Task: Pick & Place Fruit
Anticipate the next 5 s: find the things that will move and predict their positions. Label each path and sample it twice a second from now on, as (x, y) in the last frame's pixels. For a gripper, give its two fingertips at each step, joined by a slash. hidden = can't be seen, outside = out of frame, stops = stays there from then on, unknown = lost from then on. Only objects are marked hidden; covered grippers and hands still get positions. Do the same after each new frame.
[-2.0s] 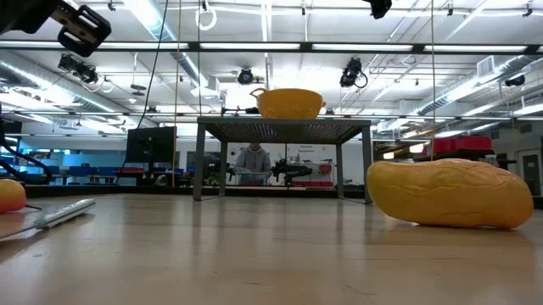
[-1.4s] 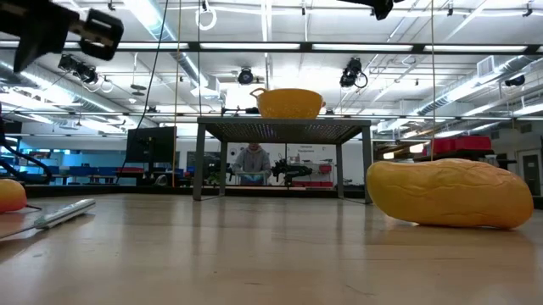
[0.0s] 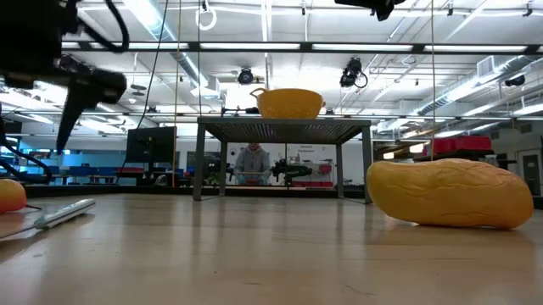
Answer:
robot's left gripper: (57, 151)/outside (43, 186)/outside (26, 203)/outside (22, 211)/outside (10, 212)/outside (3, 212)/outside (33, 193)/outside (38, 187)/outside (39, 187)/outside (41, 173)/outside (49, 134)/outside
robot's right gripper: outside/(333, 0) (335, 8)/(335, 9) (335, 9)/(335, 10) (335, 10)/(335, 11) (336, 12)/(336, 13) stops

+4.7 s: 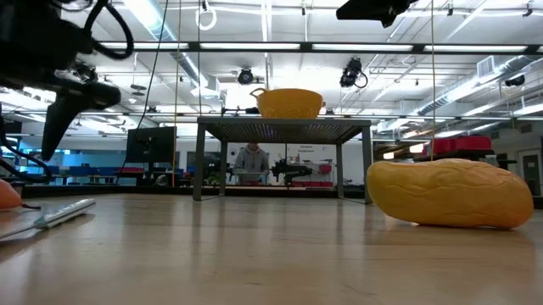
robot's left gripper: (44, 159)/outside (48, 127)/outside (44, 130)/(5, 112) (22, 131)/(14, 113) (6, 141)/(13, 128) (0, 163)/outside outside (13, 195)/outside outside outside outside

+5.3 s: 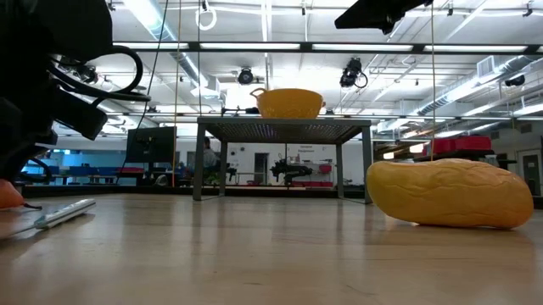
orange-red pear: (2, 195) (2, 195) (6, 180) (27, 152) (72, 122) (138, 79) (167, 60) (195, 45) (224, 29) (239, 20) (243, 14)
robot's left gripper: outside outside outside (11, 172)/outside (91, 126)/(77, 121) (139, 95)/(129, 87) (171, 71)/(163, 61) (200, 48)/(195, 38) (226, 40)/(225, 29) (242, 31)/(245, 23) (247, 25)/(251, 18)

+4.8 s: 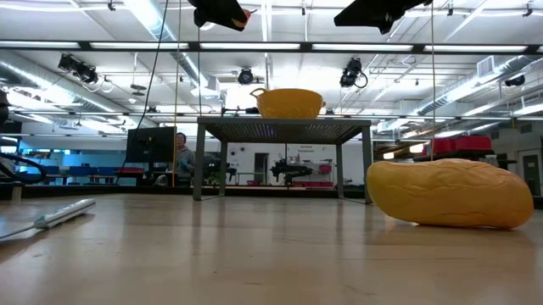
orange-red pear: (240, 18) (248, 9) (255, 21) (262, 32) (269, 46) (273, 65) (274, 73) (274, 76) (274, 80) hidden hidden
robot's left gripper: (243, 29)/(245, 22) (252, 20)/(256, 14) (253, 18)/(257, 13) (272, 41)/(277, 36) (271, 47)/(276, 43) (279, 79)/(284, 75) (279, 79)/(283, 74) (276, 90)/(281, 86) (278, 87)/(283, 83) (275, 89)/(284, 83) (274, 90)/(284, 82)

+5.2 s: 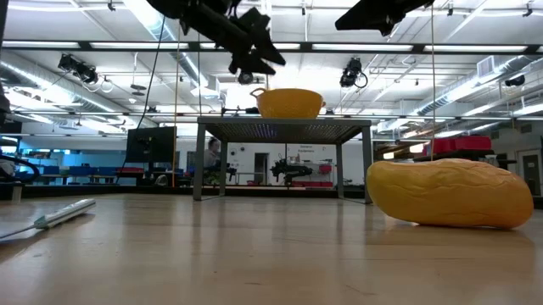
robot's left gripper: (276, 73)/(285, 64) (280, 52)/(287, 43) (292, 25)/(295, 17) (294, 1)/outside outside outside outside outside outside outside outside
robot's right gripper: (335, 27)/(335, 28) (335, 27)/(335, 27) (335, 27)/(335, 28) (335, 27)/(335, 28) (334, 26)/(335, 27) (334, 24)/(334, 25) (334, 15)/(334, 16) outside/(337, 1) outside stops

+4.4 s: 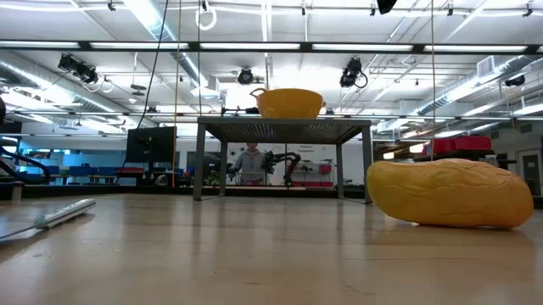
robot's right gripper: outside outside outside outside outside outside outside (472, 8)/(468, 11) (501, 41)/(487, 48) (538, 72)/(471, 92) outside/(494, 114)

